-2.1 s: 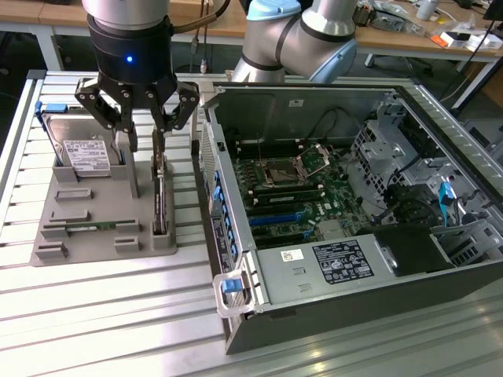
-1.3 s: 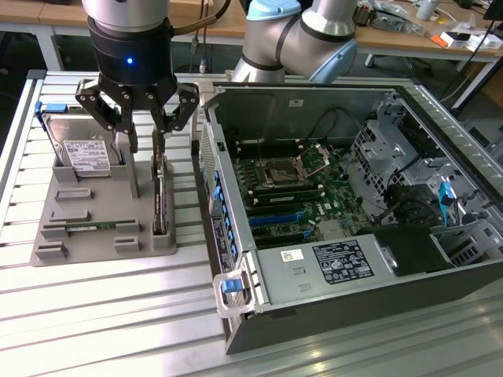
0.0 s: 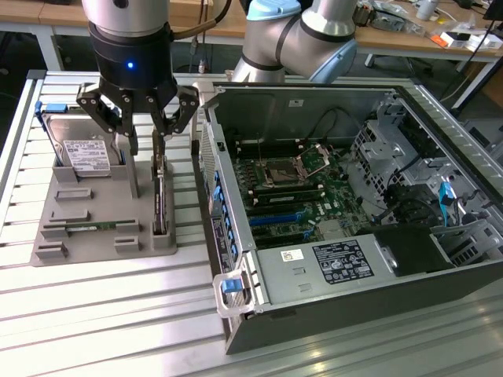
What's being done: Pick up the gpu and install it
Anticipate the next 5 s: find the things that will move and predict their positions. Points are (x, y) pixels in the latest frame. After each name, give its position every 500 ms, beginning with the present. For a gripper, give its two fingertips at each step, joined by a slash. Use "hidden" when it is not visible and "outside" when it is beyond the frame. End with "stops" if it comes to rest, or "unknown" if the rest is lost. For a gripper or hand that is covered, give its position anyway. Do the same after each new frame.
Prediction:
gripper: (161, 151)/(136, 151) (161, 152)/(136, 152) (161, 153)/(137, 153) (161, 154)/(137, 154) (161, 155)/(137, 155) (161, 155)/(137, 156) (161, 157)/(137, 157) (162, 159)/(138, 159) (163, 160)/(139, 160) (163, 161)/(140, 162) (166, 164)/(142, 164)

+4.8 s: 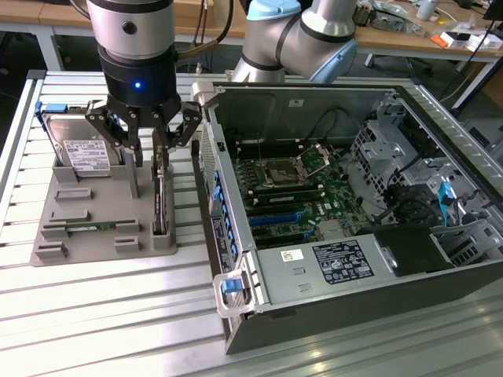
gripper: (165, 163)/(141, 163) (167, 165)/(143, 165) (167, 167)/(144, 167) (167, 168)/(144, 168) (167, 169)/(144, 169) (167, 170)/(144, 171) (167, 171)/(144, 172) (168, 173)/(145, 173) (168, 174)/(145, 174) (168, 175)/(145, 176) (168, 178)/(145, 178)

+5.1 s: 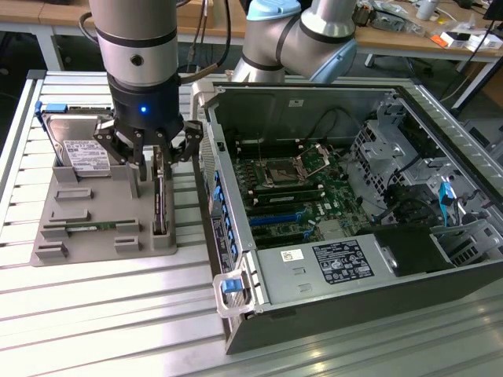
gripper: (168, 178)/(145, 179) (168, 183)/(146, 184) (170, 187)/(148, 188) (170, 192)/(149, 192) (170, 193)/(149, 193) (165, 193)/(154, 194) (165, 193)/(154, 194) (165, 193)/(154, 193) (164, 189)/(154, 190) (164, 186)/(154, 186) (164, 183)/(153, 183)

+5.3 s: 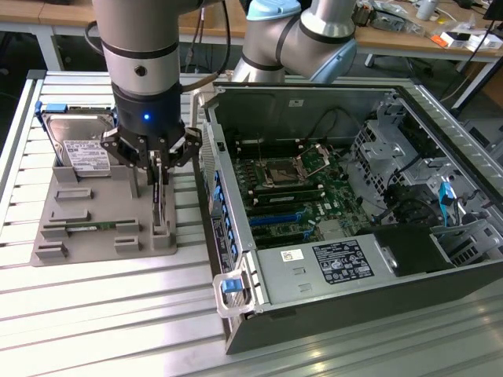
graphics card: (159, 181) (159, 180) (159, 178) (158, 177) (158, 176) (158, 175) (158, 174) (158, 172) (158, 171) stops
gripper: (164, 181)/(153, 182) (164, 180)/(153, 180) (164, 179)/(153, 179) (164, 177)/(153, 177) (164, 176)/(153, 176) (163, 174)/(152, 175) (163, 173)/(152, 173) (163, 172)/(152, 172) (163, 170)/(152, 170) stops

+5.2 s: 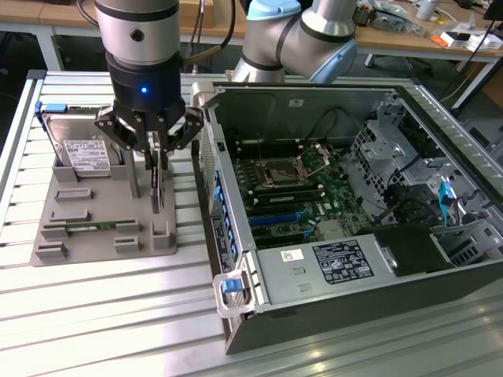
graphics card: (158, 167) (158, 166) (157, 165) (157, 163) (157, 162) (157, 160) (157, 159) (157, 158) (156, 156) stops
gripper: (163, 166)/(152, 167) (163, 164)/(151, 165) (163, 163)/(151, 163) (163, 161)/(151, 161) (163, 160)/(151, 160) (162, 158)/(151, 158) (162, 157)/(151, 157) (162, 155)/(150, 156) (162, 154)/(150, 154) stops

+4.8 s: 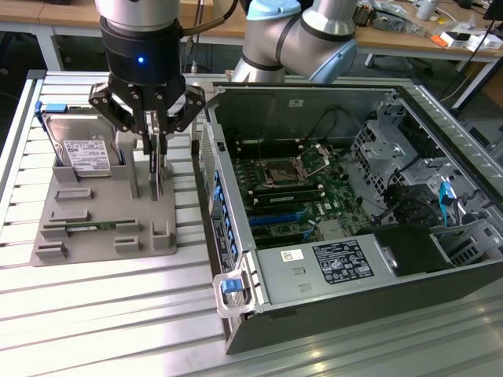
graphics card: (156, 153) (156, 152) (156, 150) (156, 149) (156, 147) (156, 146) (156, 145) (156, 143) (156, 142) stops
gripper: (162, 151)/(150, 151) (162, 149)/(150, 149) (162, 147)/(150, 147) (162, 145)/(149, 146) (162, 144)/(149, 144) (162, 143)/(149, 143) (161, 141)/(149, 141) (161, 140)/(149, 140) (161, 138)/(149, 138) stops

